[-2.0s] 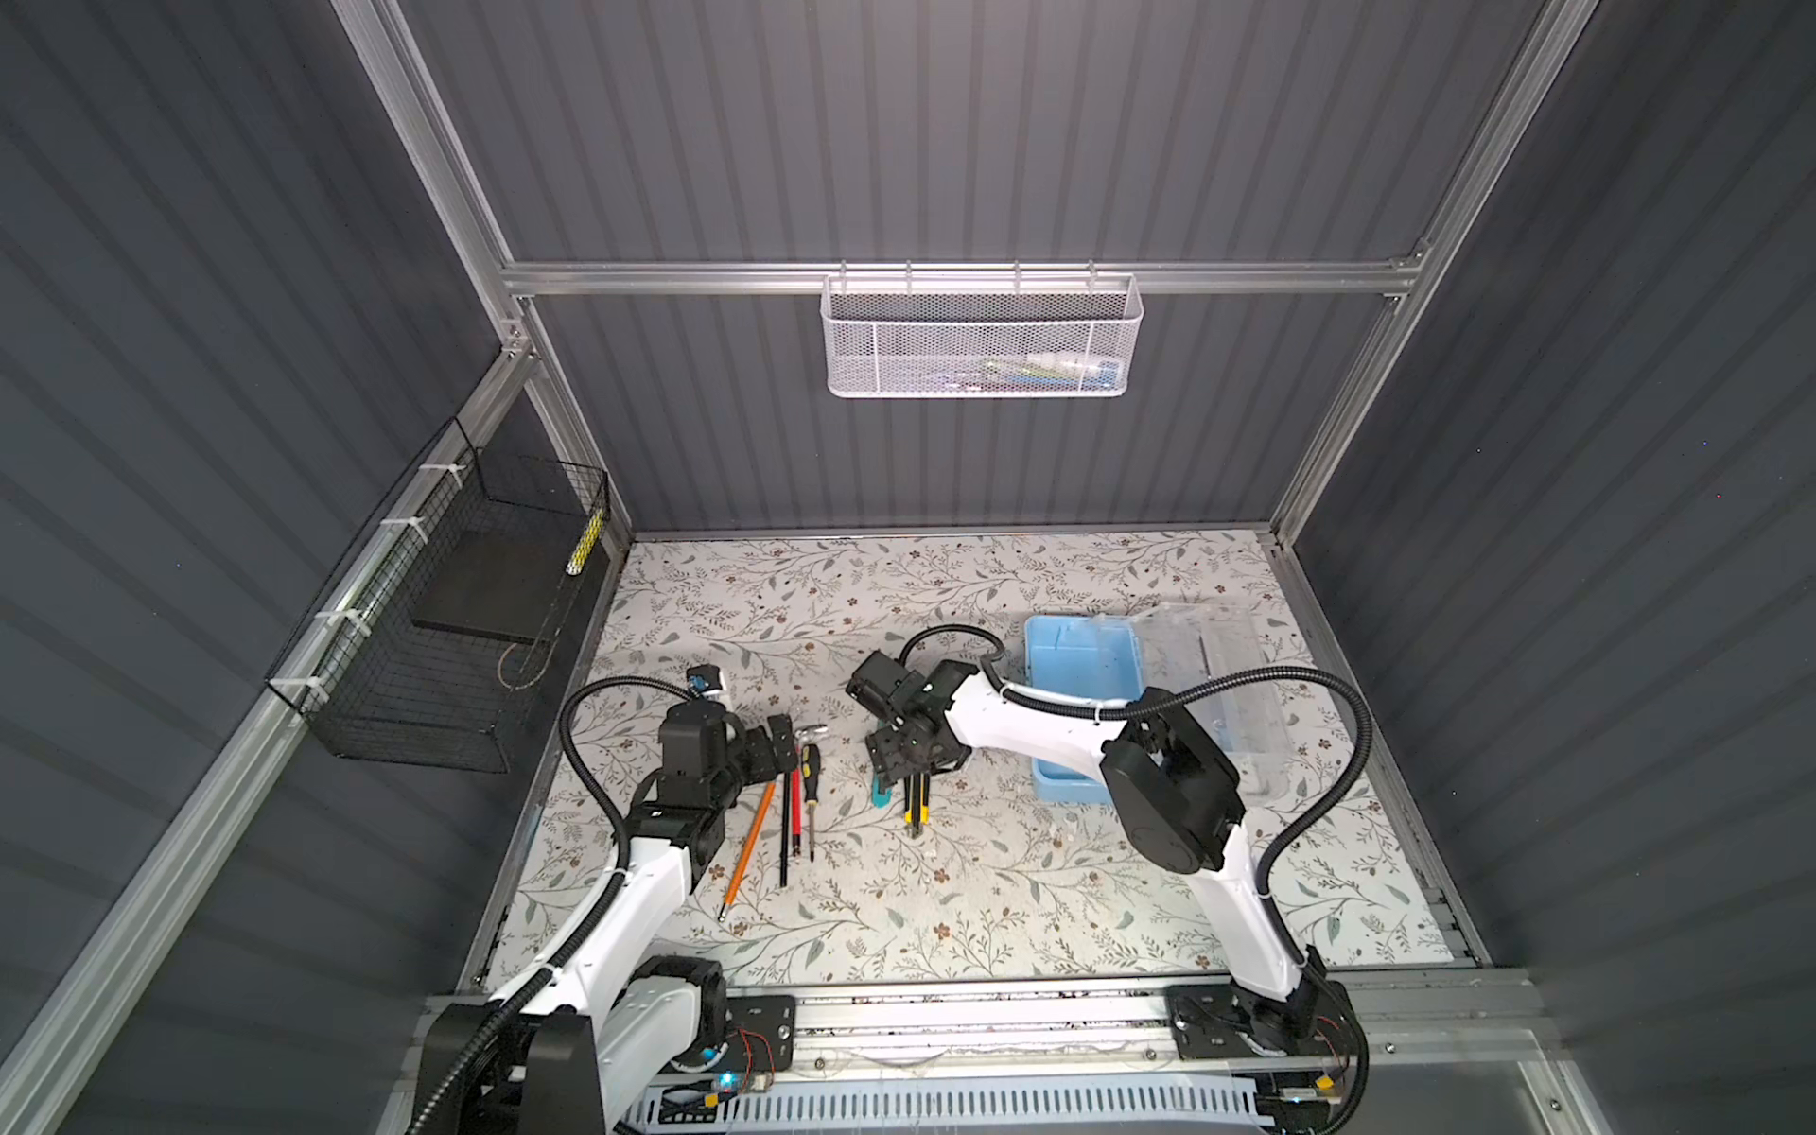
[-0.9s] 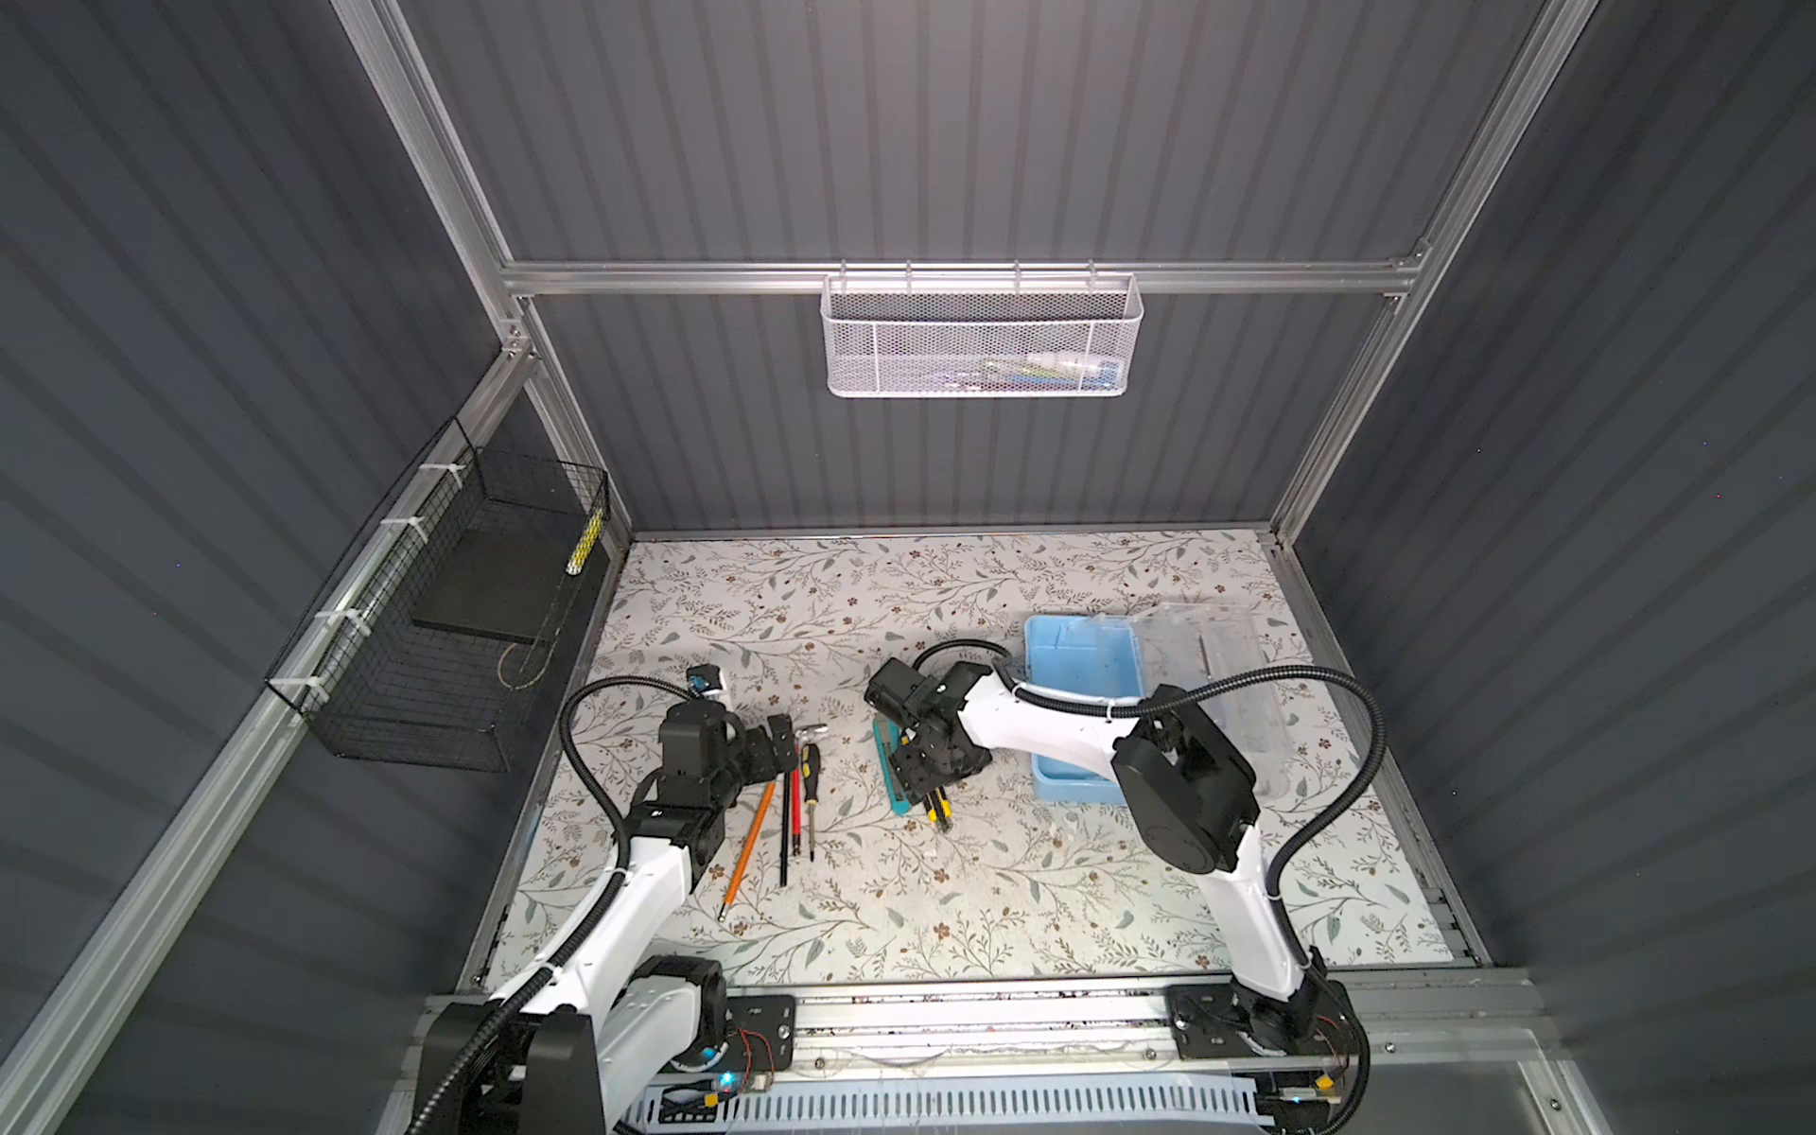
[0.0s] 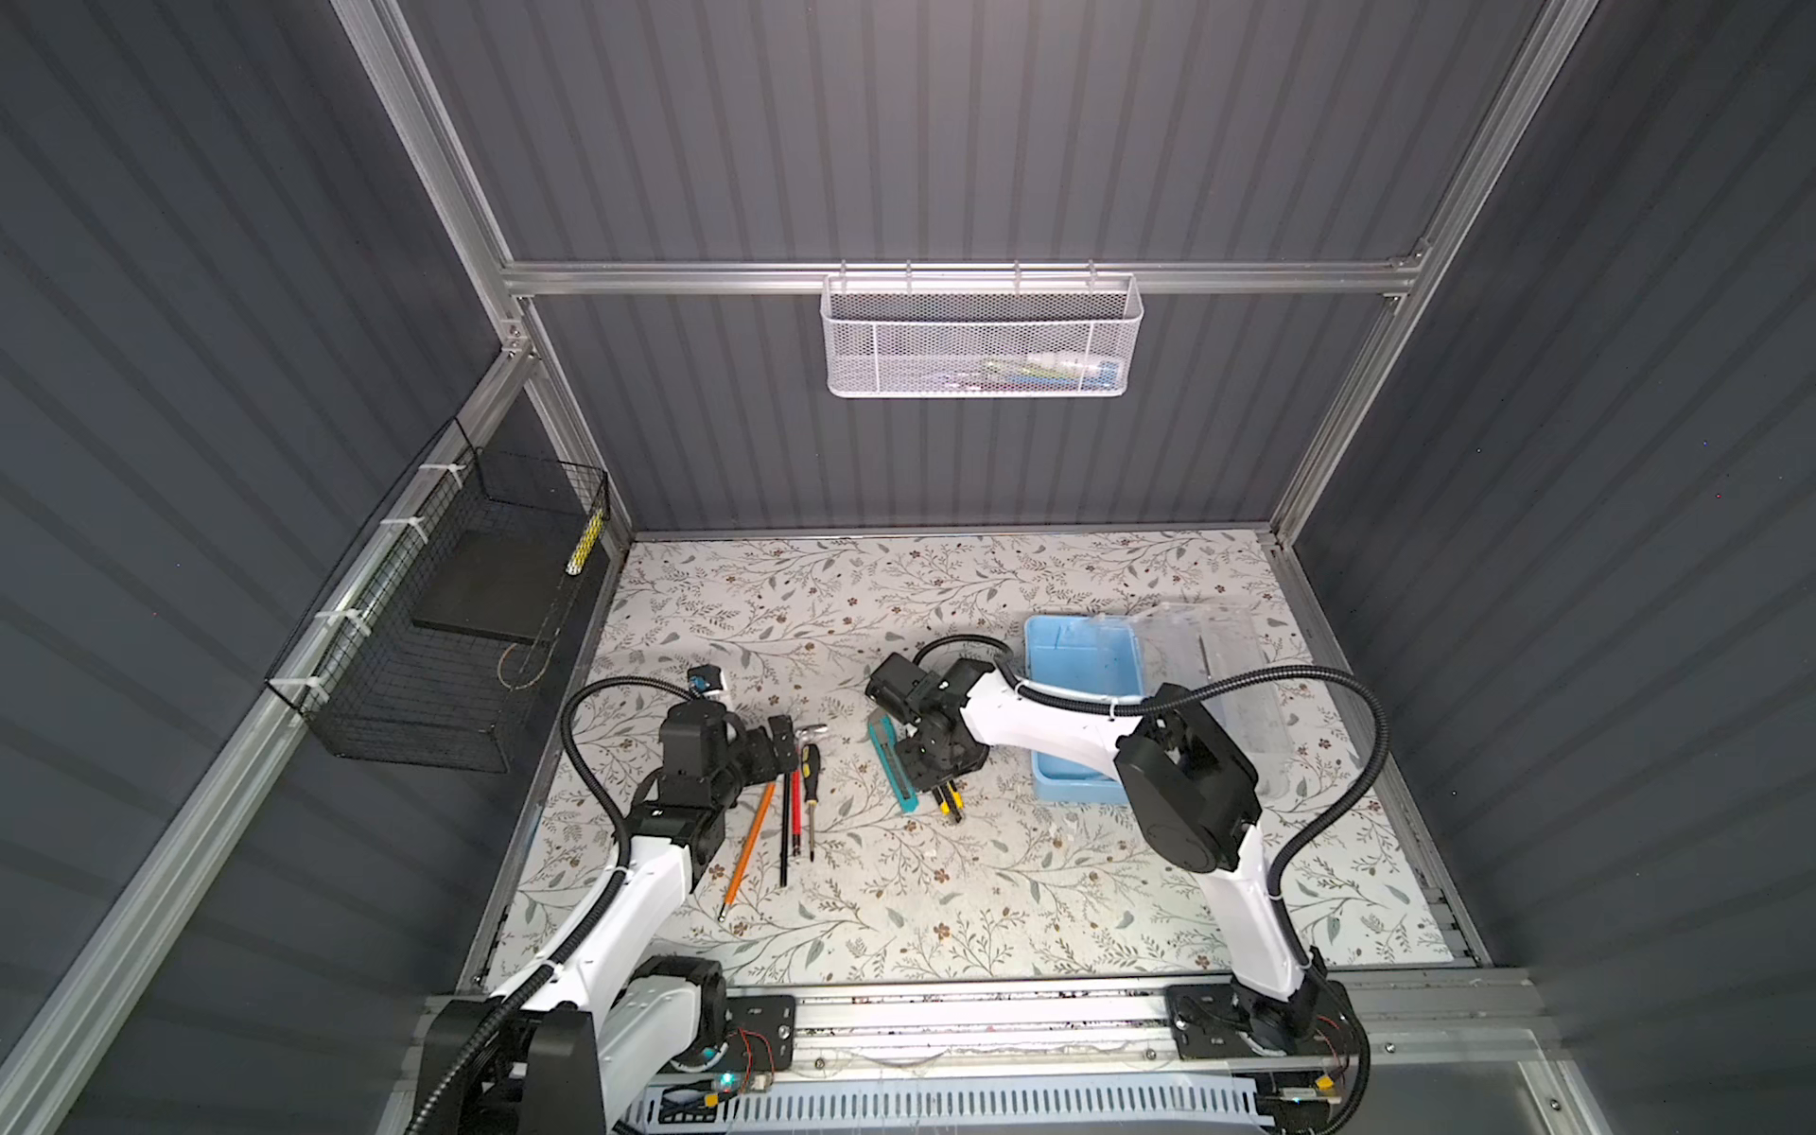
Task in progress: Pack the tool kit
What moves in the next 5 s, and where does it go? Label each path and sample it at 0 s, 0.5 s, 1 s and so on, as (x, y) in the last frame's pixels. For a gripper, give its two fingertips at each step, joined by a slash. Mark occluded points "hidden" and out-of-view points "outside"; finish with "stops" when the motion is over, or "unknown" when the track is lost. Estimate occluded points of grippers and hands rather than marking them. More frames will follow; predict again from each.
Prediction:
yellow and black utility knife: (939, 772) (1037, 719) (1103, 687) (1122, 689) stops
robot's right gripper: (922, 775)/(945, 764) (994, 705)/(1019, 698) (1109, 680)/(1136, 677) (1116, 687)/(1142, 684) (1110, 681)/(1149, 677) (959, 711)/(1007, 693) (868, 773)/(909, 748) (869, 766)/(902, 747) stops

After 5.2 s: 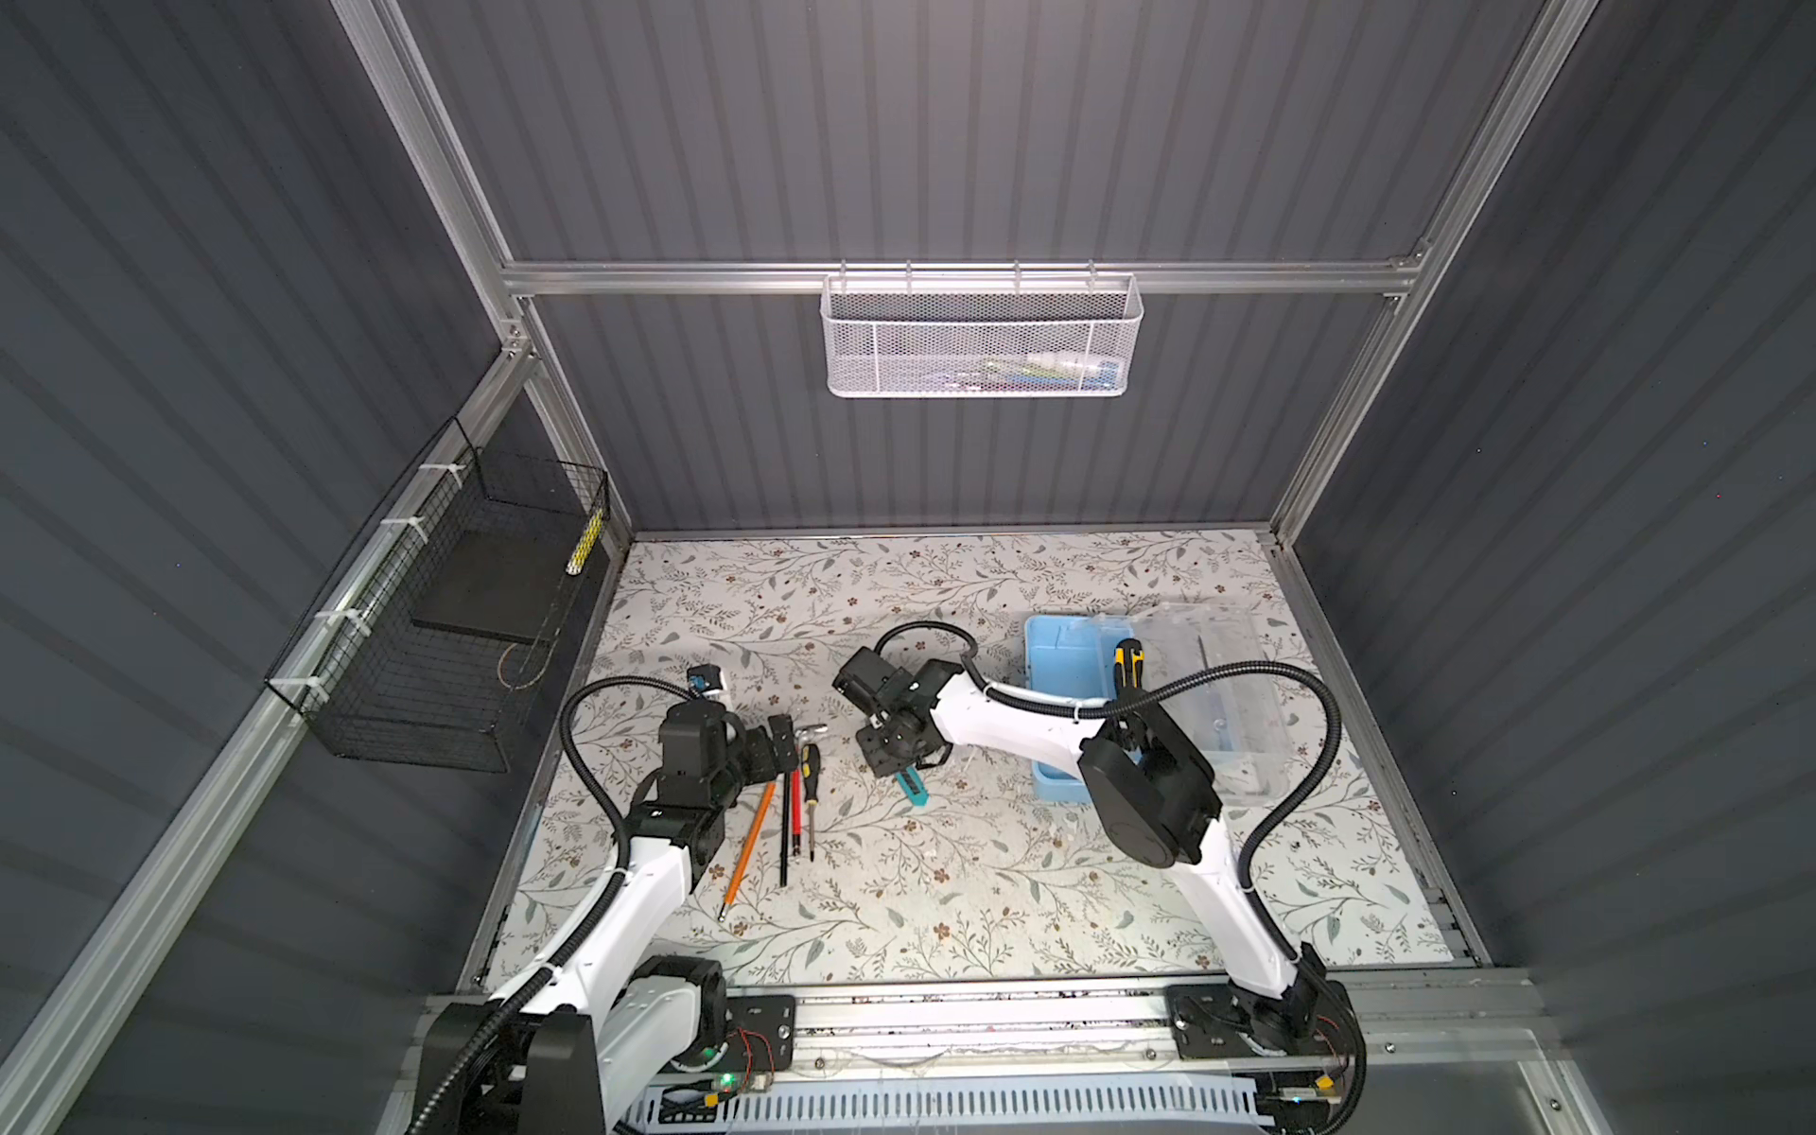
teal utility knife: (899, 758) (925, 738) (1061, 690) (1149, 690) (1156, 696) stops
robot's left gripper: (721, 735)/(788, 721) (721, 735)/(788, 721) (721, 735)/(788, 720) (721, 735)/(788, 720) (721, 735)/(788, 720) (721, 735)/(788, 720) (693, 740)/(762, 716) (684, 755)/(750, 726) stops
robot's right gripper: (881, 756)/(899, 746) (906, 731)/(925, 723) (1042, 671)/(1064, 668) (1135, 682)/(1157, 681) (1139, 682)/(1162, 680) (1117, 669)/(1156, 665) (896, 719)/(936, 708) (803, 751)/(840, 739) (798, 771)/(831, 759) (791, 769)/(820, 758) (794, 771)/(816, 762)

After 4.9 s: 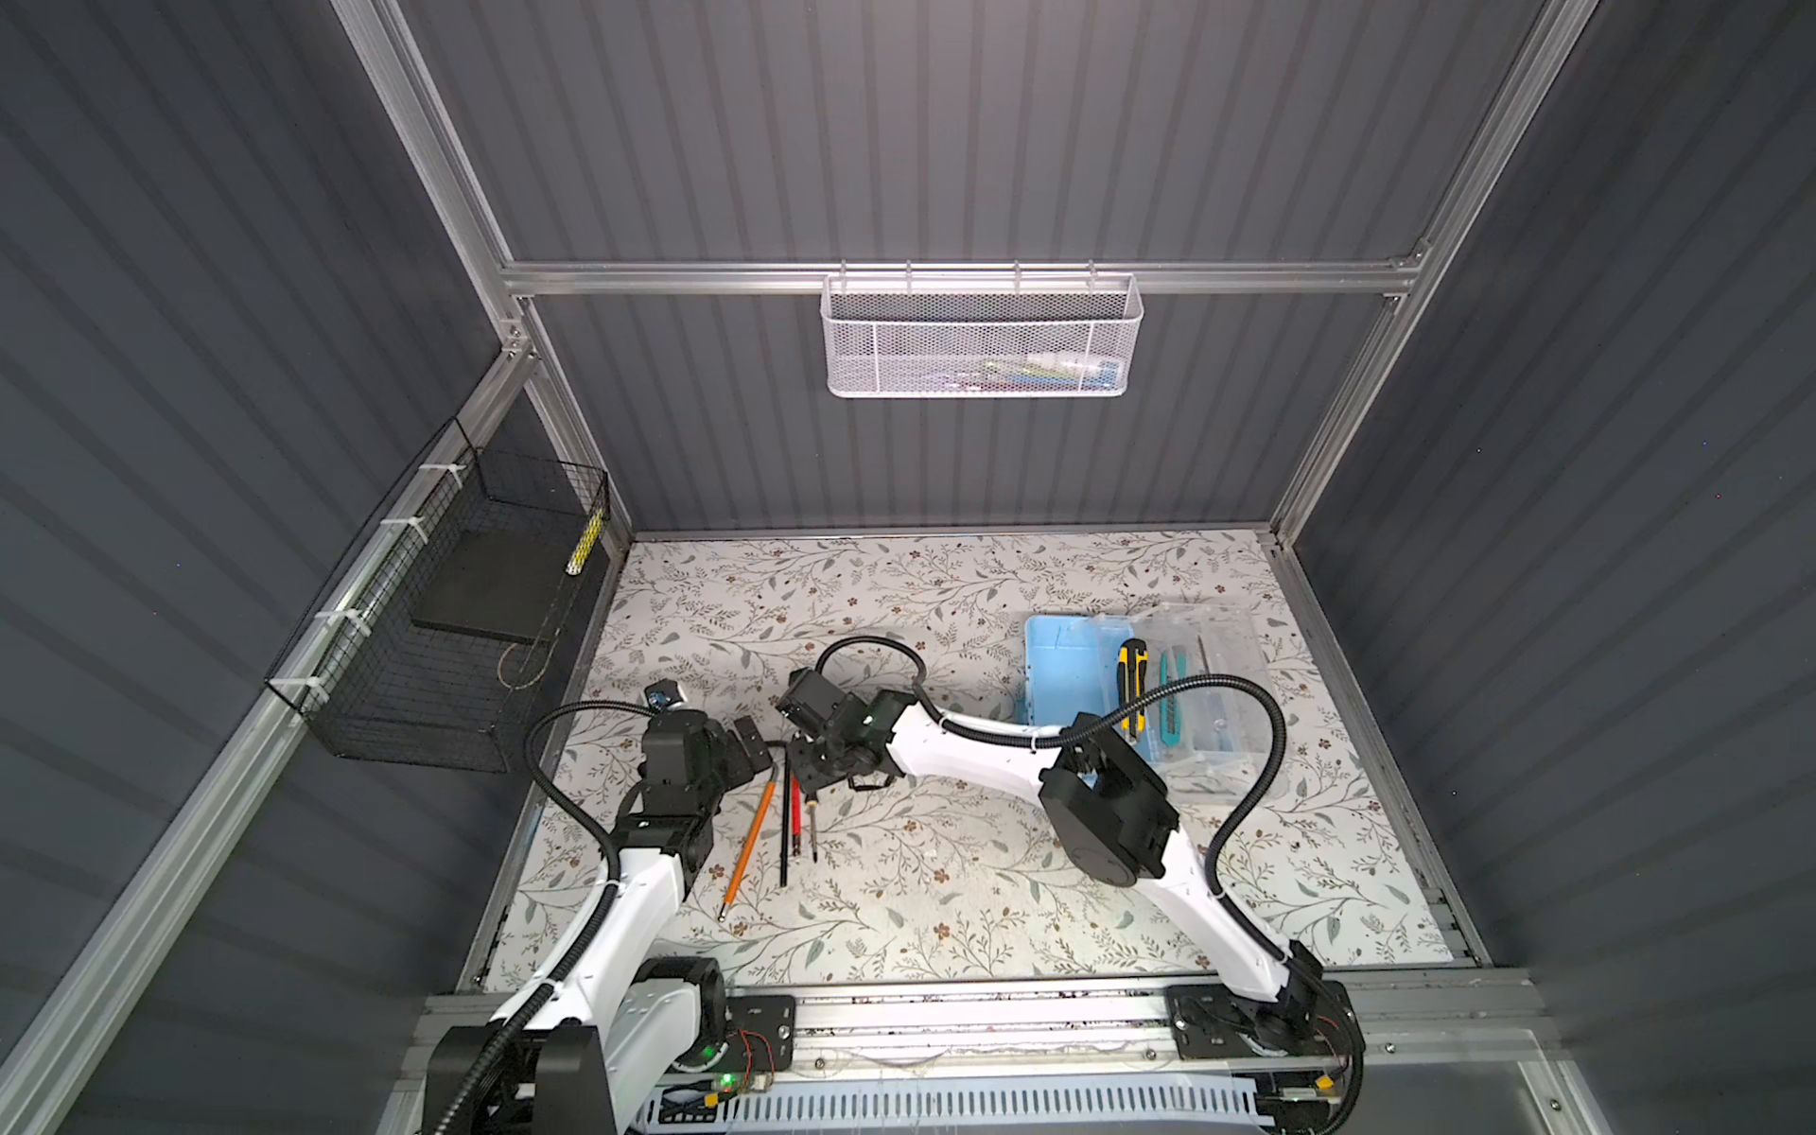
black-handled screwdriver: (812, 797) (820, 797) (955, 731) (1090, 664) (1146, 678) (1203, 692) stops
robot's right gripper: (795, 770)/(817, 762) (796, 769)/(812, 763) (834, 713)/(851, 709) (1076, 620)/(1093, 621) (1185, 656)/(1204, 656) (1190, 656)/(1209, 656) (1186, 650)/(1204, 650) (1184, 646)/(1216, 647) (998, 671)/(1035, 662) (817, 742)/(852, 725) (783, 792)/(817, 775)

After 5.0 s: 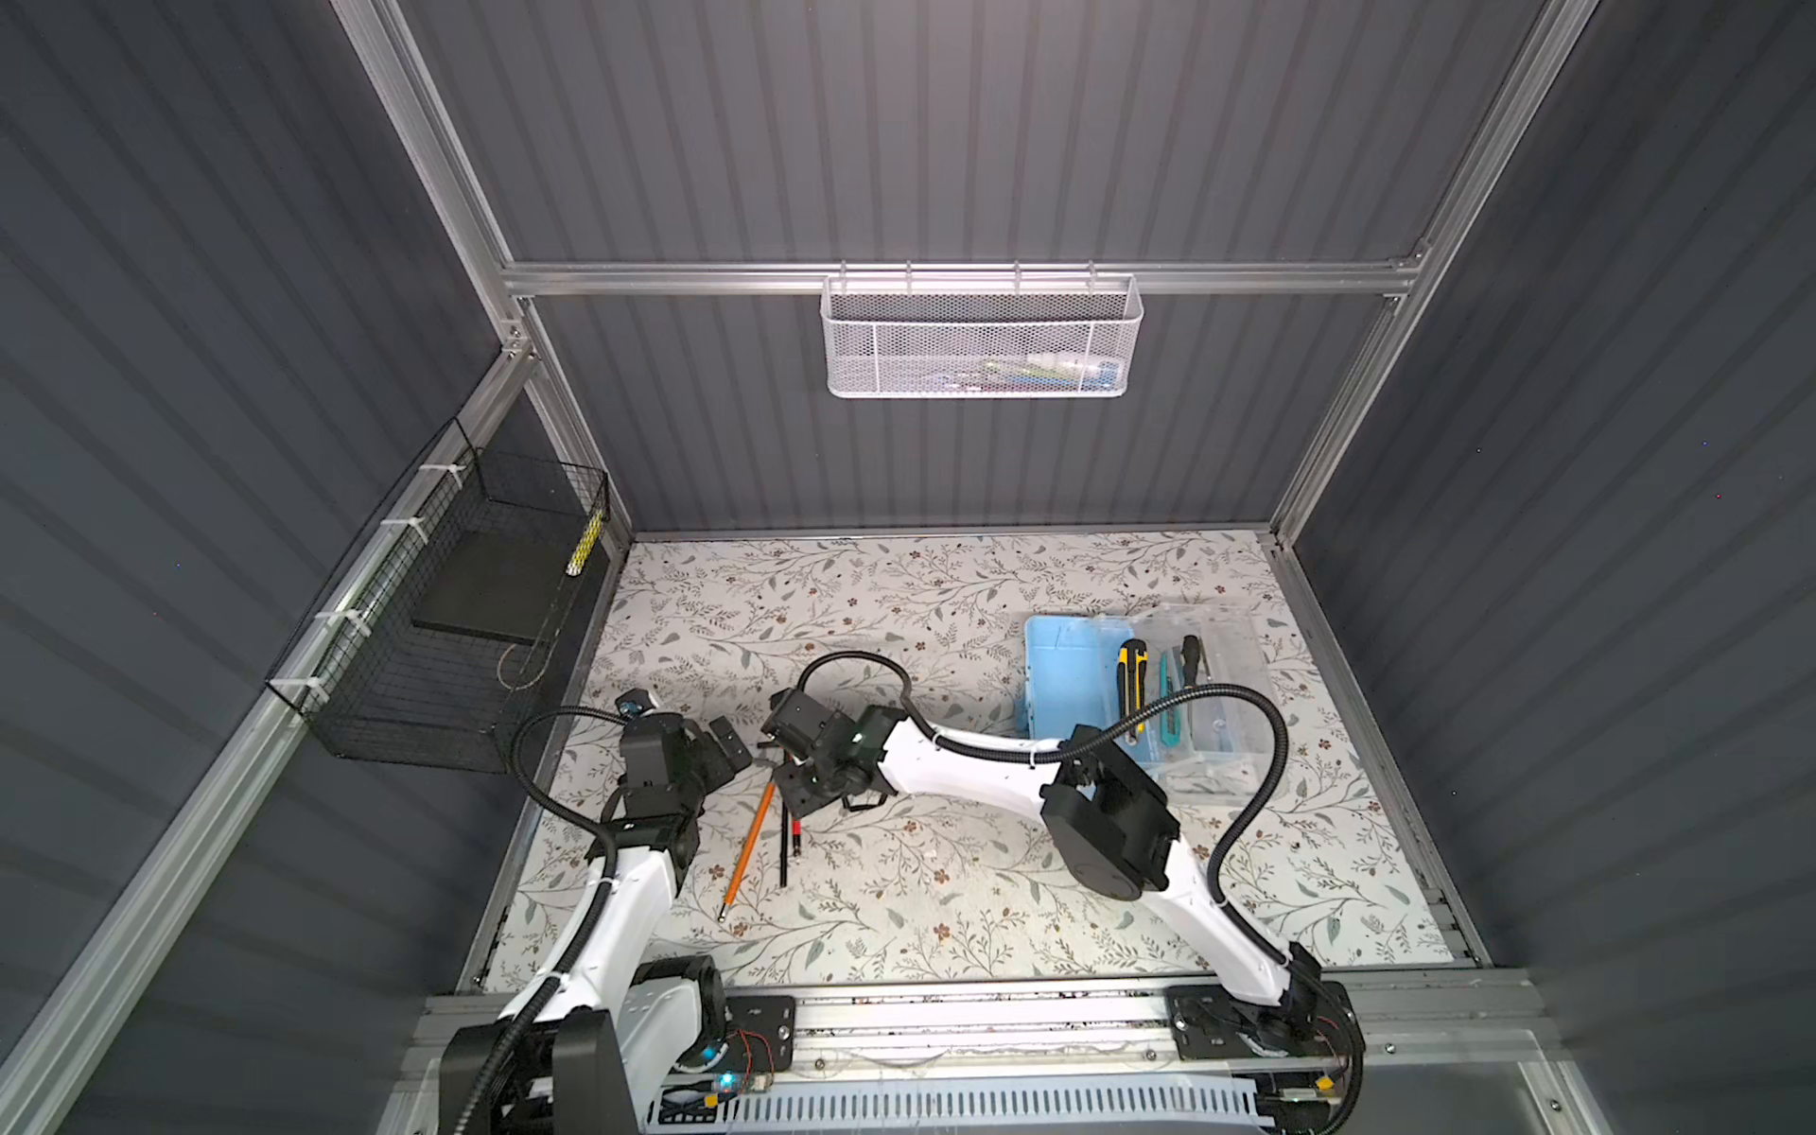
red hex key: (797, 789) (803, 786) (808, 784) (811, 781) (831, 778) (896, 738) (1007, 700) (1054, 688) (1061, 693) (1052, 704) (1047, 709)
robot's right gripper: (782, 795)/(815, 777) (782, 795)/(813, 777) (799, 792)/(823, 776) (804, 786)/(815, 779) (820, 782)/(828, 778) (879, 745)/(887, 742) (1002, 694)/(1010, 693) (1053, 679)/(1061, 680) (1055, 684)/(1063, 684) (1047, 699)/(1054, 699) (1041, 690)/(1055, 690)

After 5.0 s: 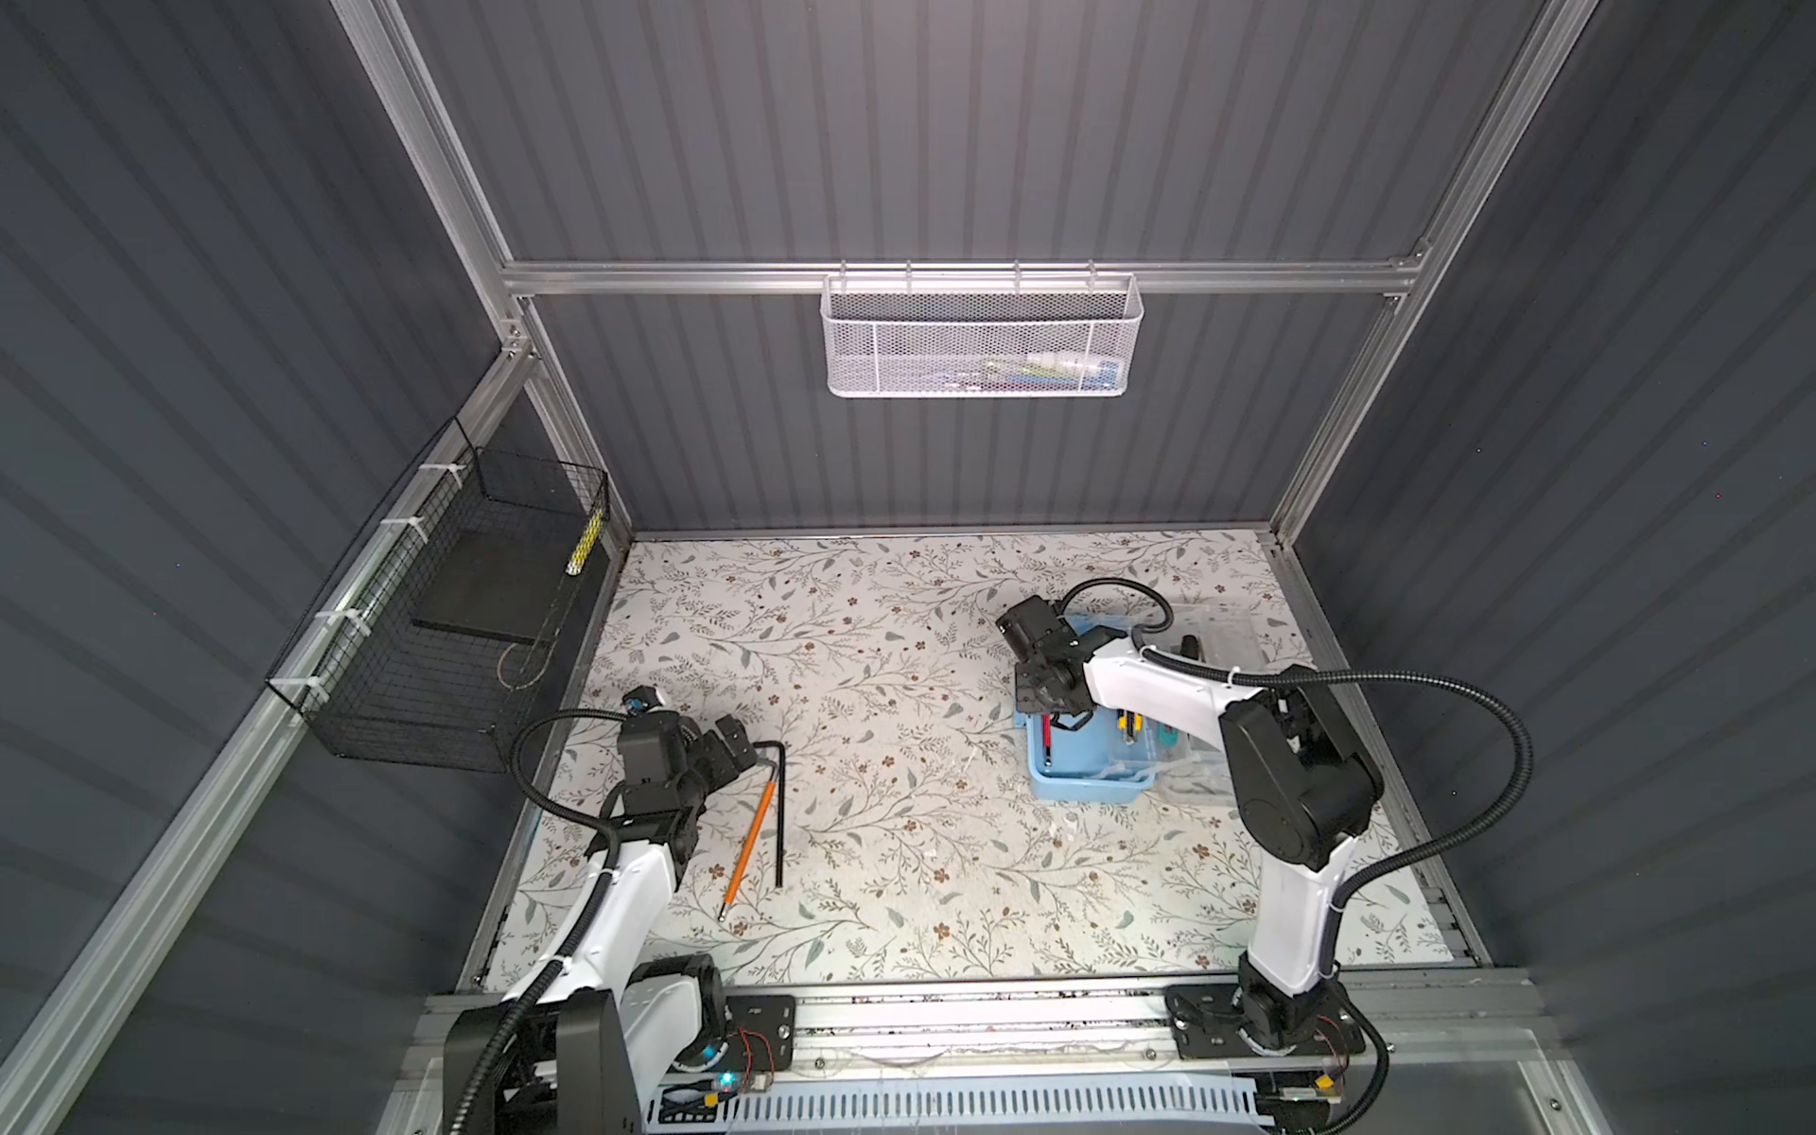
black hex key: (780, 812) (780, 812) (780, 812) (780, 812) (780, 812) (780, 812) (786, 810) (794, 808) (802, 806) (817, 801) (820, 800)
robot's right gripper: (1042, 692)/(1055, 692) (1012, 681)/(1040, 678) (854, 746)/(889, 735) (790, 785)/(825, 773) (769, 805)/(805, 788) (765, 807)/(800, 788) (778, 802)/(808, 783) (784, 796)/(811, 779) (792, 792)/(811, 779) (806, 794)/(830, 774) (810, 803)/(829, 790)

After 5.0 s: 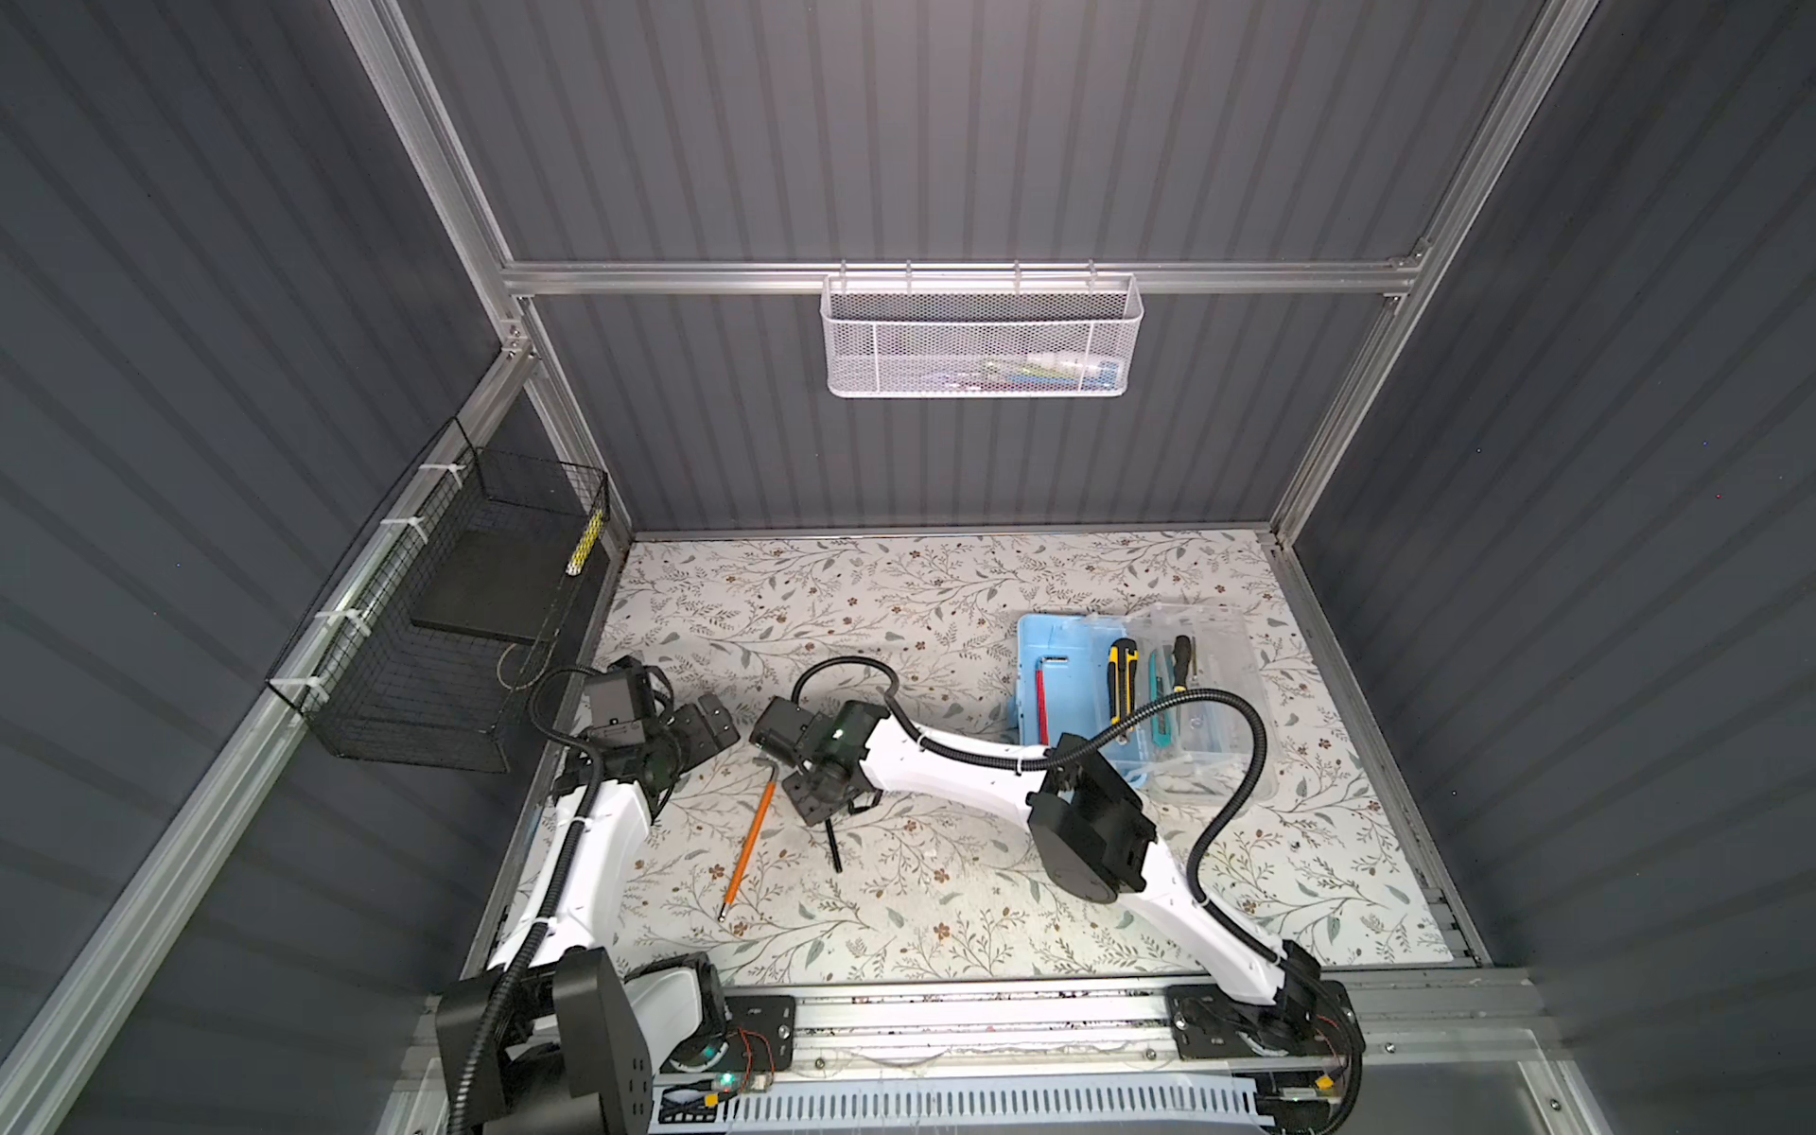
black hex key: (820, 800) (823, 800) (848, 797) (923, 762) (1013, 717) (1053, 701) (1057, 698) (1062, 707) stops
robot's left gripper: (662, 753)/(724, 716) (662, 753)/(724, 715) (662, 753)/(724, 716) (662, 753)/(725, 716) (665, 755)/(726, 718) (676, 748)/(735, 712) (679, 746)/(738, 711) (679, 745)/(738, 710) (679, 745)/(738, 710) (691, 746)/(748, 711) (706, 817)/(758, 771)
robot's right gripper: (810, 803)/(829, 790) (813, 800)/(825, 792) (842, 791)/(848, 788) (903, 753)/(909, 750) (1018, 705)/(1024, 704) (1057, 685)/(1063, 684) (1051, 679)/(1057, 679) (1061, 685)/(1067, 684) (1058, 693)/(1069, 691) (1037, 674)/(1058, 672) (954, 684)/(980, 681)

